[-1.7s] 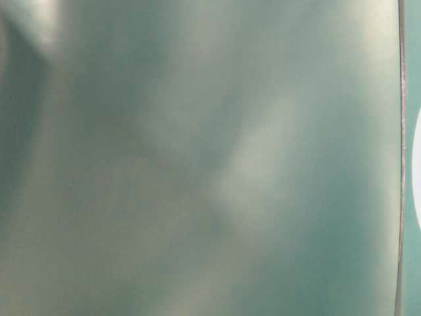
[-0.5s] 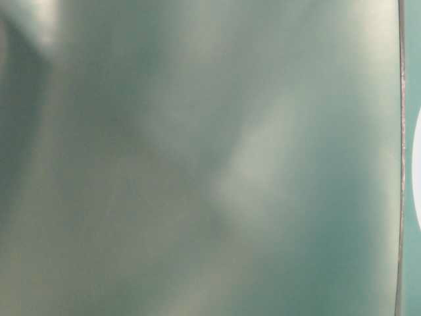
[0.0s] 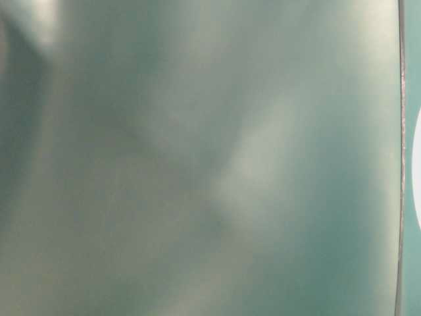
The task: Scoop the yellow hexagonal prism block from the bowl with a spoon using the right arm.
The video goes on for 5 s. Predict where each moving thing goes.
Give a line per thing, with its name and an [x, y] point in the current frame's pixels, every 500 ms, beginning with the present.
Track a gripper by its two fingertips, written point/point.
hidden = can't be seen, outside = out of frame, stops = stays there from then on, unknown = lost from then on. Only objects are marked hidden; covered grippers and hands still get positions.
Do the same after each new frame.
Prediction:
red plastic spoon: hidden hidden hidden hidden hidden hidden hidden hidden hidden [396, 37] [378, 63]
robot's right gripper: outside outside outside outside outside outside outside outside outside [372, 5]/[368, 20] [338, 39]/[339, 47]

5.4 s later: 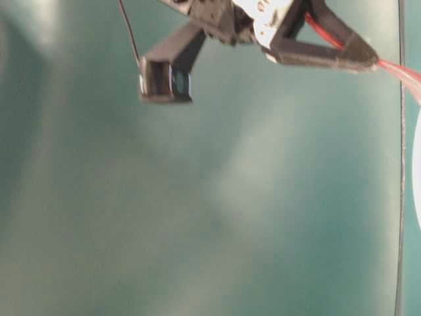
red plastic spoon: [391, 68] [405, 78] [405, 78] [408, 90] [407, 116] [405, 130] [403, 145] [387, 157] [342, 164] [292, 160] [233, 135]
yellow hexagonal block: hidden hidden hidden hidden hidden hidden hidden hidden hidden [301, 215] [235, 183]
robot's right gripper: [369, 61]/[365, 69] [403, 81]/[395, 87] outside/[415, 93] outside outside/[419, 135] outside/[415, 149] [413, 165]/[403, 161] [407, 171]/[397, 166] [358, 167]/[353, 163] [261, 141]/[264, 140] [207, 110]/[215, 111]

